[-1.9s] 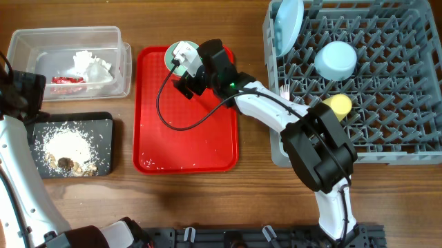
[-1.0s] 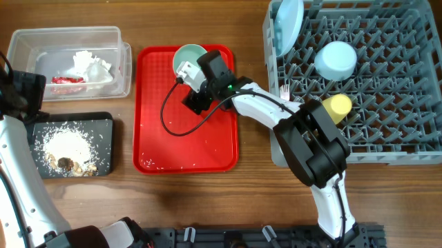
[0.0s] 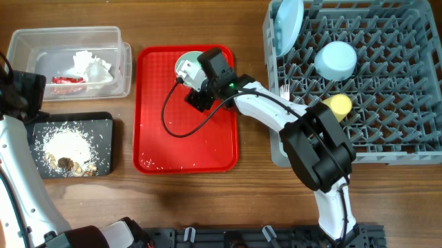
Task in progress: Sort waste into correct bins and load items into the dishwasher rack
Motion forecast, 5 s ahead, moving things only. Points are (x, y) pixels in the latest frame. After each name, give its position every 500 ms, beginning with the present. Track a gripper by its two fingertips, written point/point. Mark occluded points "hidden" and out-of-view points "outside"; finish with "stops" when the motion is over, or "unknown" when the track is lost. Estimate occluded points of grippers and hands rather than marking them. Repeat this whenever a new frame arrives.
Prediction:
pale green bowl: (192, 68) (196, 74) (213, 48) (263, 36) (360, 45) (360, 74) (373, 75) (377, 71) (370, 68) (374, 73) (377, 90)
robot's right gripper: (187, 98)/(196, 80) (191, 94)/(194, 89) (188, 79)/(188, 79) (290, 22)/(290, 22) (363, 30)/(364, 30) (371, 61)/(371, 61) (375, 59)/(375, 59) (392, 52)/(392, 53) (385, 54)/(385, 54) (393, 61)/(393, 61) (433, 70)/(437, 85)

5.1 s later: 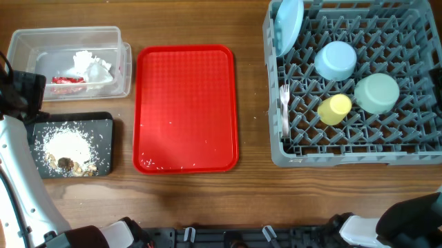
robot's left gripper: (25, 130)/(34, 88) (25, 130)/(34, 88) (25, 130)/(34, 88) (25, 130)/(34, 88) (25, 130)/(34, 88) (25, 130)/(34, 88) (25, 130)/(34, 88) (25, 130)/(34, 88) (25, 130)/(34, 88) (25, 130)/(34, 88) (41, 148)/(52, 107)
robot's right gripper: (433, 70)/(438, 84) (360, 65)/(368, 72) (294, 118)/(313, 121) (281, 119)/(315, 125) (274, 118)/(307, 111) (275, 142)/(305, 124) (291, 135)/(324, 124) (328, 124)/(364, 127) stops

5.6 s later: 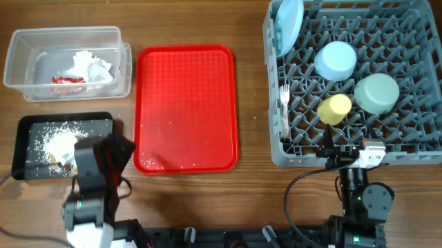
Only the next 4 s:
robot's left gripper: (103, 167)/(121, 137) (102, 162)/(132, 144) (111, 139)/(144, 131) (125, 130)/(161, 133) stops

